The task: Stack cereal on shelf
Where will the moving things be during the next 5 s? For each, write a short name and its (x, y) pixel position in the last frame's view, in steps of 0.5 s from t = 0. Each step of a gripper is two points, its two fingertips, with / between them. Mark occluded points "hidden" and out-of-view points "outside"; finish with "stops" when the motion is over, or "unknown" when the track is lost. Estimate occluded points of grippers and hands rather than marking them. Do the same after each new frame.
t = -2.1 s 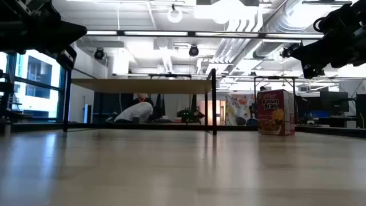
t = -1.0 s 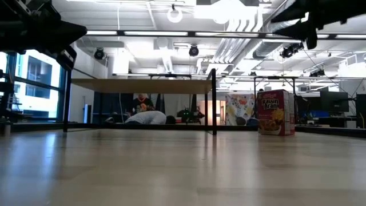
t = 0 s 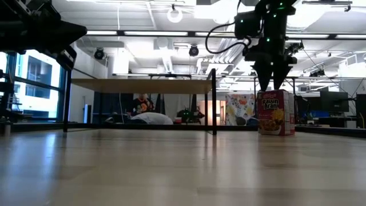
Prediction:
purple Raisin Bran box: (273, 113) (273, 113) (273, 113) (273, 113) (273, 113) (273, 113) (273, 113) (273, 113) (273, 112) (272, 111) (260, 90)
robot's right gripper: (264, 92)/(275, 91) (263, 94)/(274, 93) (263, 94)/(274, 92) (265, 97)/(275, 95) (265, 97)/(274, 95) (268, 95)/(276, 93) (265, 92)/(275, 91) (266, 96)/(275, 93) (268, 99)/(275, 96) (270, 96)/(273, 95) (258, 74)/(260, 75)

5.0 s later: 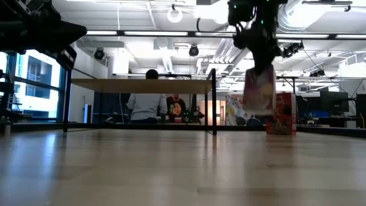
purple Raisin Bran box: (260, 90) (218, 11) (208, 37) (197, 64) (198, 64) (198, 65) (194, 68) stops
robot's right gripper: (258, 74)/(260, 75) (224, 3)/(225, 7) (205, 37)/(206, 38) (200, 53)/(201, 53) (200, 55)/(200, 55) (198, 55)/(200, 55) (196, 54)/(198, 53) (200, 55)/(201, 54) (204, 56)/(205, 54) (207, 55)/(208, 54) (228, 45)/(230, 48)

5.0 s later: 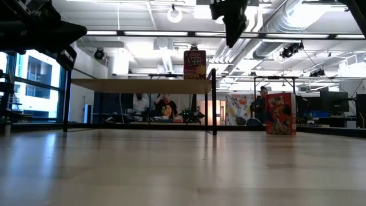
robot's left gripper: (86, 31)/(86, 31) (86, 31)/(86, 31) (86, 30)/(86, 30) (91, 26)/(91, 26) (93, 13)/(93, 13) (117, 5)/outside (122, 11)/outside stops
robot's right gripper: (228, 45)/(230, 48) (261, 33)/(266, 41) (267, 6)/(272, 25) outside outside outside outside outside outside outside outside

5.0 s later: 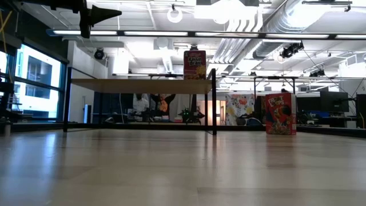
purple Raisin Bran box: hidden hidden hidden hidden hidden (198, 37) (199, 51) (198, 58) stops
robot's left gripper: (122, 12)/outside (122, 13)/outside (122, 15)/outside (122, 15)/outside (122, 9)/outside (122, 3)/outside (122, 2)/outside (122, 2)/outside stops
robot's right gripper: outside outside outside outside outside (198, 20)/(200, 22) (198, 49)/(199, 49) (197, 49)/(198, 51) (198, 51)/(198, 51) (198, 32)/(199, 33) (220, 21)/(220, 25)

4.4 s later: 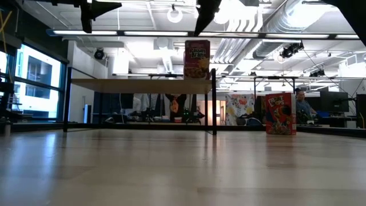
robot's left gripper: (122, 4)/outside (122, 5)/outside (122, 5)/outside (122, 5)/outside (124, 9)/outside (125, 10)/outside (125, 10)/outside (125, 10)/outside (125, 10)/outside (125, 9)/outside (118, 12)/outside
robot's right gripper: (197, 36)/(197, 35) (217, 19)/(217, 25) (206, 39)/(206, 40) (197, 49)/(197, 49) (198, 59)/(198, 59) (197, 62)/(197, 62) (195, 61)/(195, 61) (193, 59)/(193, 59) (190, 56)/(190, 56) (208, 42)/(208, 42) (236, 32)/(236, 32)

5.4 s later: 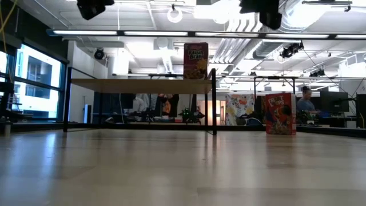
blue Rice Krispies box: hidden hidden hidden hidden hidden hidden hidden (241, 30) (218, 24) (213, 20) (206, 16)
robot's left gripper: (115, 5)/outside (123, 15)/outside (124, 16)/outside (124, 16)/outside (124, 16)/outside (124, 16)/outside (139, 3)/outside (170, 10)/outside (191, 30)/(194, 7) (191, 24)/outside (186, 15)/outside
robot's right gripper: (240, 7)/(240, 12) outside outside outside outside outside outside/(320, 8) (239, 2)/(231, 12) outside/(214, 2) outside outside

